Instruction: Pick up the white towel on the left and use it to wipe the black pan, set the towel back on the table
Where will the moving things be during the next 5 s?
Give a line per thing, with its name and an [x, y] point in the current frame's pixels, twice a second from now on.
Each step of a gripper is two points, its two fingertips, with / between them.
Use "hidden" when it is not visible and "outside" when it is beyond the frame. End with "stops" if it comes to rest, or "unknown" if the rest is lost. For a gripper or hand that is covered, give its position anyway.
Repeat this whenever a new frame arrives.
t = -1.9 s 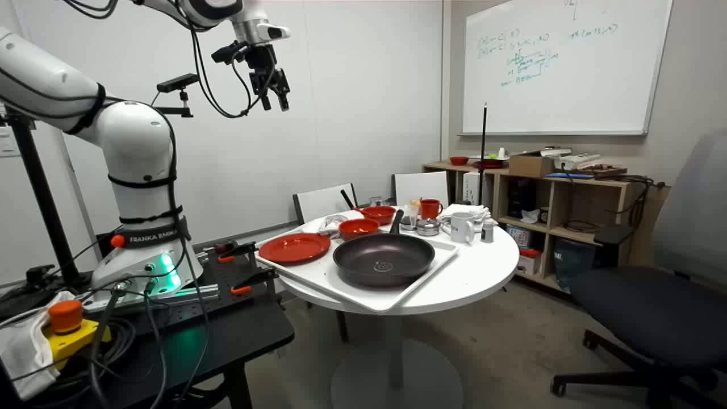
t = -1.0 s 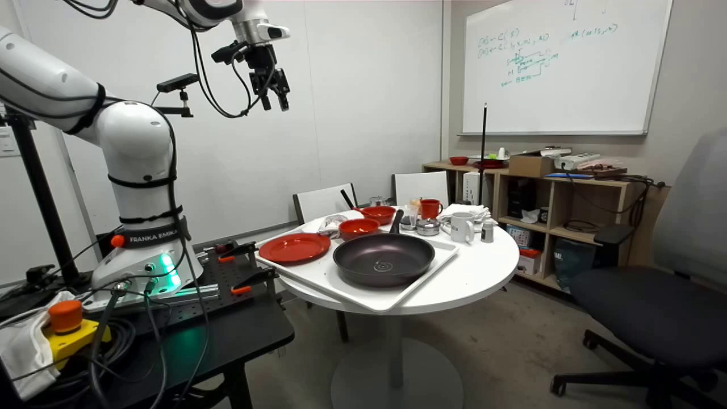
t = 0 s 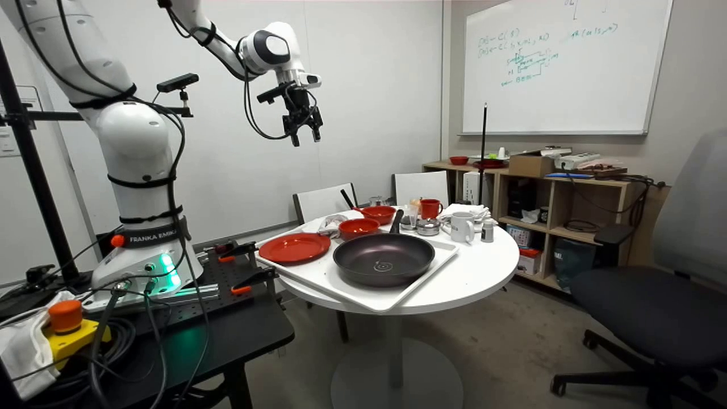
gripper: [318, 142]/[299, 147] [332, 157]/[313, 161] [337, 182]/[317, 184] [334, 195]/[313, 196] [337, 194]/[317, 195] [338, 203]/[318, 202] [333, 214]/[313, 212] [334, 222]/[313, 221] [338, 226]/[317, 226] stops

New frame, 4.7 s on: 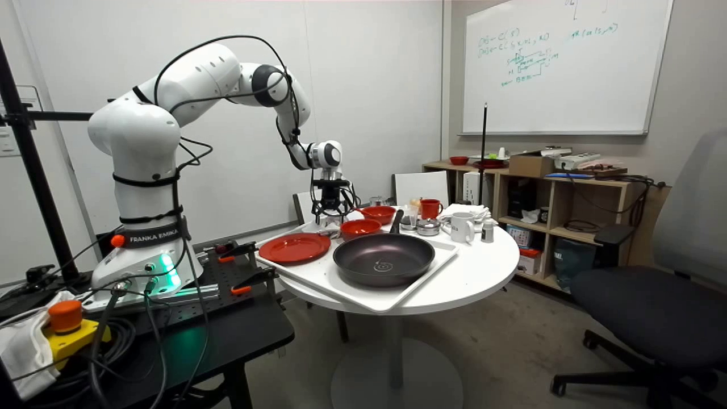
white towel with red stripes: [323, 227] [323, 227] [323, 227] [324, 227] [325, 227] [327, 228] [324, 223] [329, 195] [344, 184] [358, 190] [367, 214]
gripper: [341, 225]/[320, 225] [340, 226]/[320, 226] [340, 227]/[320, 227] [342, 228]/[322, 229] [339, 232]/[326, 232] [335, 232]/[331, 232] [332, 223]/[328, 223] [331, 194]/[327, 194] [342, 182]/[339, 181] [354, 193]/[352, 192] [361, 218]/[360, 215]

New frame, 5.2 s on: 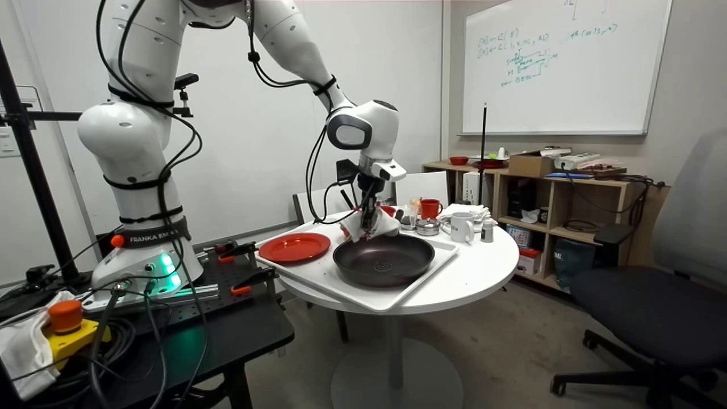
white towel with red stripes: [370, 225] [358, 234] [347, 244] [343, 250] [351, 255] [360, 257] [365, 258] [370, 258] [384, 257] [395, 252] [407, 247]
gripper: [365, 228]/[364, 226] [359, 246]/[359, 243] [338, 249]/[337, 247] [337, 252]/[337, 249] [344, 256]/[344, 253] [357, 260]/[357, 258] [358, 261]/[358, 259] [361, 260]/[362, 258] [377, 261]/[377, 259] [396, 259]/[396, 257] [411, 256]/[411, 254]

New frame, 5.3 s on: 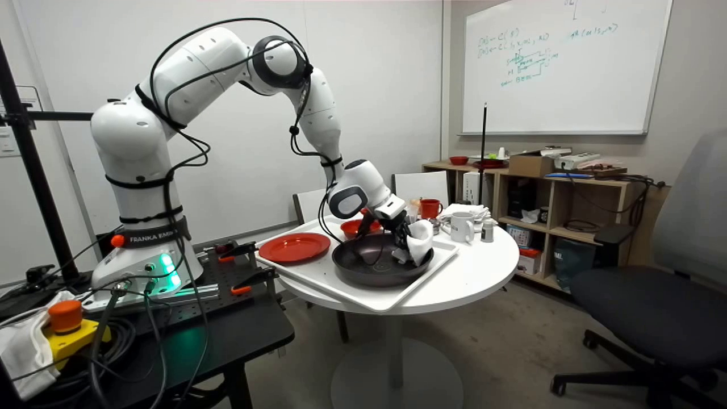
white towel with red stripes: [415, 244] [427, 231] [440, 219] [426, 223] [395, 239] [367, 250] [355, 236] [344, 211] [338, 199] [333, 198] [331, 212]
gripper: [414, 253]/[414, 250] [428, 234]/[428, 231] [442, 218]/[442, 215] [424, 215]/[424, 212] [379, 245]/[380, 242] [361, 255]/[361, 253] [349, 239]/[349, 237] [339, 216]/[338, 214] [333, 202]/[332, 201] [330, 201]/[328, 200] [329, 213]/[328, 213]

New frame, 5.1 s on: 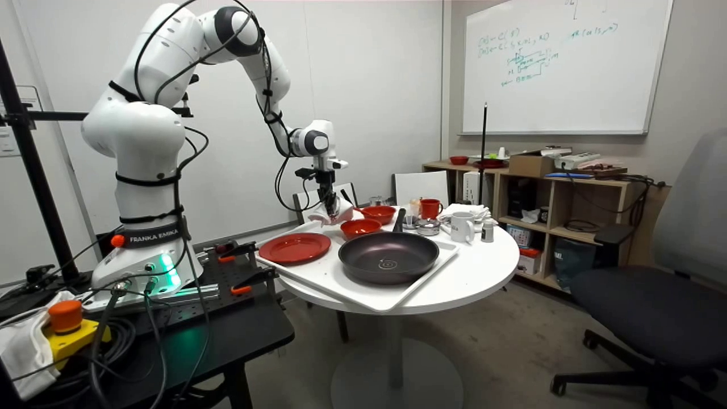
white towel with red stripes: [331, 214] [326, 222] [325, 224] [324, 225] [321, 227] [319, 227] [318, 225] [321, 224] stops
gripper: [329, 215]/[327, 214] [325, 224]/[323, 223] [325, 224]/[323, 224] [325, 224]/[323, 224] [325, 224]/[321, 223] [321, 223]/[319, 222] [318, 222]/[316, 221] [324, 219]/[322, 219] [328, 221]/[323, 220] [328, 216]/[317, 215] [330, 201]/[319, 202]

